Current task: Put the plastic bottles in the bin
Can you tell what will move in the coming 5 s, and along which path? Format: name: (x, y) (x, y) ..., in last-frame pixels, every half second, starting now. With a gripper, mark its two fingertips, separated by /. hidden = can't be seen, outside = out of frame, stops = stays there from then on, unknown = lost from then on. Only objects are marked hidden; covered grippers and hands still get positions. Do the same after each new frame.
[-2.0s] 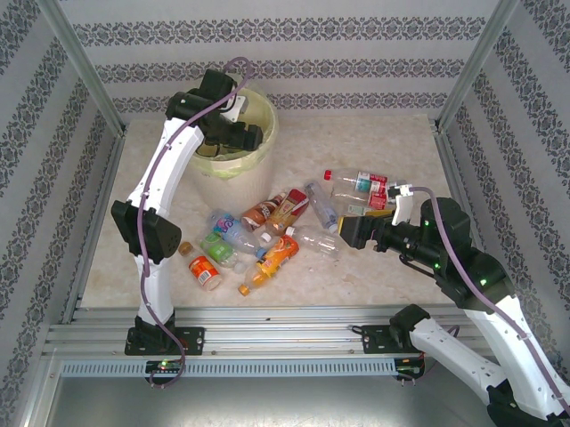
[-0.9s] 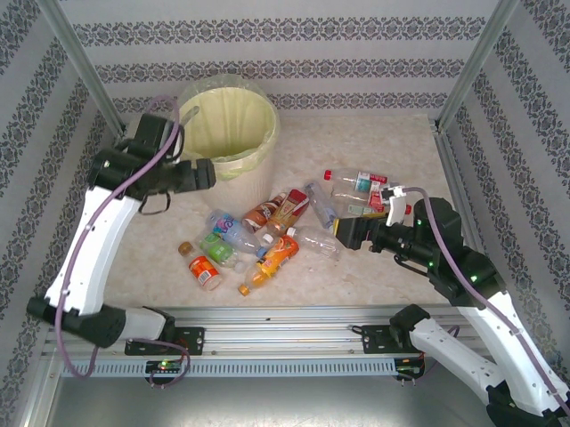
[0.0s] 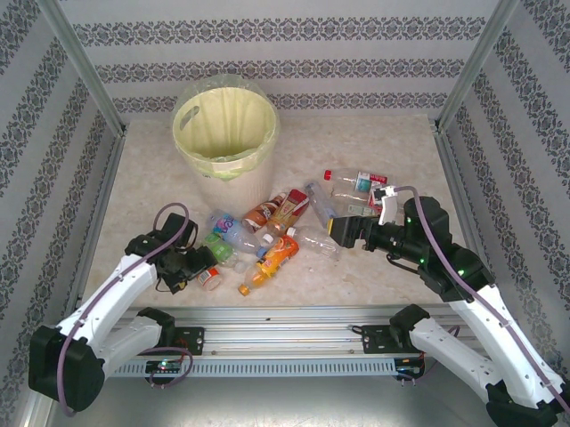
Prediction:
small bottle with orange-red label and brown cap: (201, 267) (201, 267) (197, 264) (175, 217) (156, 162) (179, 120) (199, 103) (215, 121) (228, 139) (222, 149) (217, 152)
robot's left gripper: (187, 282)/(211, 266) (196, 282)/(216, 267) (196, 276)/(211, 265) (178, 235)/(194, 227) (152, 181)/(172, 177) (165, 123)/(185, 125) (198, 111)/(216, 115) (221, 132)/(238, 137) (220, 146)/(240, 151) (217, 143)/(243, 149) (196, 125)/(233, 129)
robot's right gripper: (329, 223)/(352, 221) (328, 223)/(351, 221) (329, 223)/(352, 222) (330, 225)/(351, 221) (331, 229)/(345, 219) (334, 219)/(346, 206) (344, 205)/(360, 192) (339, 206)/(357, 196) (339, 208)/(357, 198) (339, 208)/(357, 200) (338, 210)/(357, 205)

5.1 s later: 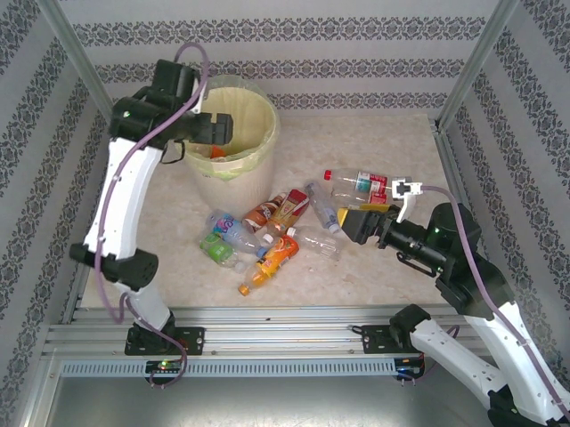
bottle with bright green label: (221, 252) (221, 252) (221, 252) (221, 252) (221, 252) (218, 255) (212, 260) (207, 266) (193, 249) (168, 198) (154, 129)
robot's left gripper: (185, 126)/(223, 130) (155, 195)/(194, 196) (178, 253)/(210, 242) (194, 271)/(219, 250) (202, 262)/(223, 242) (205, 257)/(224, 241) (200, 265)/(220, 253) (196, 269)/(216, 261) (184, 248)/(202, 240) (145, 198)/(166, 190) (137, 131)/(159, 126)
robot's right gripper: (339, 211)/(359, 208) (343, 210)/(364, 215) (341, 215)/(363, 219) (339, 218)/(362, 222) (338, 219)/(361, 222) (337, 219)/(361, 222) (337, 219)/(360, 223) (336, 220)/(359, 223) (336, 220)/(360, 223) (336, 220)/(359, 222) (336, 221)/(357, 219)

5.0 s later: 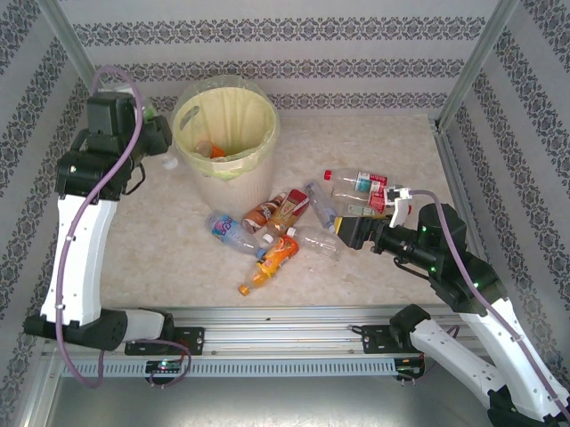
bottle with bright green label: (154, 129) (191, 91) (219, 110) (224, 132) (227, 145) hidden hidden (235, 151) stops
robot's left gripper: (136, 132)/(159, 127) (175, 89)/(197, 89) (207, 105)/(227, 111) (203, 119)/(223, 126) (195, 117)/(226, 125) (202, 109)/(238, 118) (221, 171)/(254, 185) (233, 210)/(258, 219) (234, 225)/(258, 229) (236, 225)/(260, 229) (239, 228)/(263, 230)
robot's right gripper: (336, 221)/(357, 219) (338, 221)/(359, 219) (338, 222)/(360, 220) (337, 223)/(359, 221) (338, 223)/(360, 222) (341, 225)/(367, 226) (327, 234)/(357, 234) (315, 248)/(345, 237) (311, 252)/(336, 235) (311, 257)/(335, 240) (314, 260)/(335, 249)

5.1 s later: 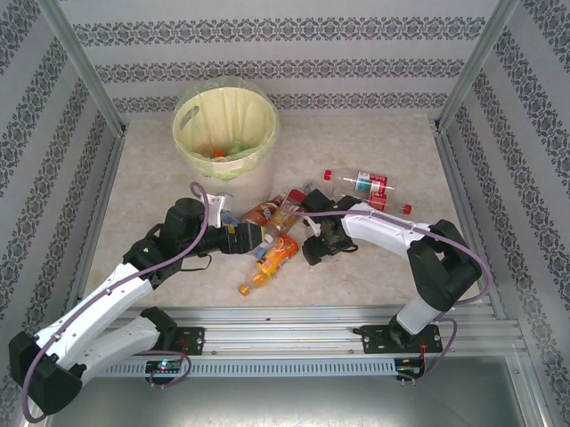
clear unlabeled bottle with white cap: (320, 239) (321, 236) (320, 231) (326, 231) (320, 228) (308, 230) (306, 226) (306, 217) (272, 160) (242, 115) (235, 119)
robot's left gripper: (240, 229)/(263, 232) (243, 232)/(267, 235) (245, 234)/(269, 236) (249, 236)/(272, 236) (268, 240)/(289, 235) (291, 231)/(309, 224) (301, 226)/(314, 219) (302, 216)/(313, 211) (271, 152)/(287, 152) (227, 96)/(248, 98) (223, 108)/(243, 112)
robot's right gripper: (314, 258)/(334, 248) (314, 258)/(338, 248) (309, 249)/(333, 242) (318, 246)/(336, 242) (314, 247)/(331, 243) (304, 246)/(317, 243) (302, 246)/(315, 243) (300, 246)/(321, 239) (312, 223)/(334, 212) (322, 221)/(344, 210) (330, 210)/(354, 195)

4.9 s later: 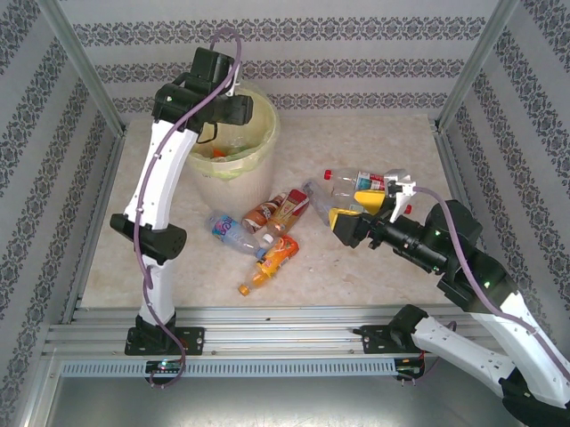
clear unlabeled bottle with white cap: (234, 117) (237, 131) (239, 140) stops
clear bottle with green and white label: (365, 214) (365, 214) (365, 214) hidden (365, 214) (366, 215) (367, 217) (363, 219) (362, 220) (360, 221) (357, 225)
robot's left gripper: (223, 106)/(243, 109) (230, 126)/(250, 130) (231, 138)/(257, 143) (220, 127)/(254, 131) (213, 140)/(247, 143) (247, 207)/(269, 213) (267, 214)/(288, 222) (270, 217)/(291, 224) (276, 218)/(296, 225) (280, 221)/(300, 229) (280, 221)/(300, 229)
robot's right gripper: (330, 210)/(354, 196) (329, 210)/(352, 196) (330, 211)/(356, 200) (325, 210)/(353, 207) (343, 210)/(372, 216) (350, 205)/(378, 215) (355, 202)/(383, 209) (343, 215)/(371, 218) (344, 223)/(373, 225) (344, 213)/(373, 216) (340, 218)/(368, 222)

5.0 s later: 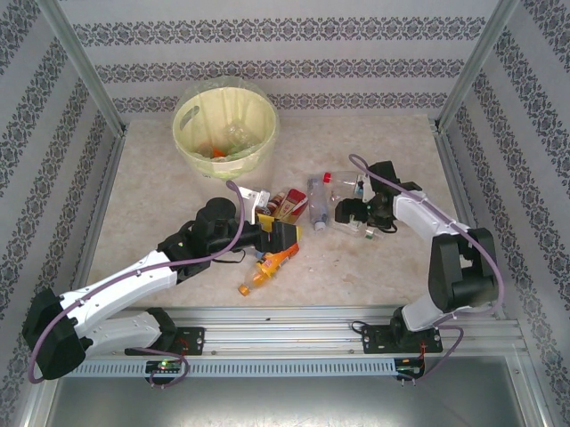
clear bottle with green and white label: (357, 225) (353, 236) (348, 238) (348, 233) (340, 222) (330, 210) (319, 199) (309, 194) (304, 197) (298, 199) (283, 181)
robot's left gripper: (280, 221)/(300, 229) (280, 222)/(300, 230) (281, 223)/(301, 230) (281, 223)/(301, 230) (282, 224)/(302, 231) (291, 219)/(309, 222) (287, 201)/(298, 200) (298, 189)/(301, 186) (301, 186)/(301, 183) (298, 184)/(297, 183) (264, 144)/(270, 143)
robot's right gripper: (340, 218)/(368, 222) (332, 235)/(361, 235) (333, 245)/(356, 243) (341, 257)/(359, 256) (342, 253)/(354, 252) (325, 238)/(335, 239) (311, 221)/(316, 223) (304, 223)/(306, 224) (302, 227)/(303, 228) (301, 227)/(306, 229) (324, 210)/(338, 204)

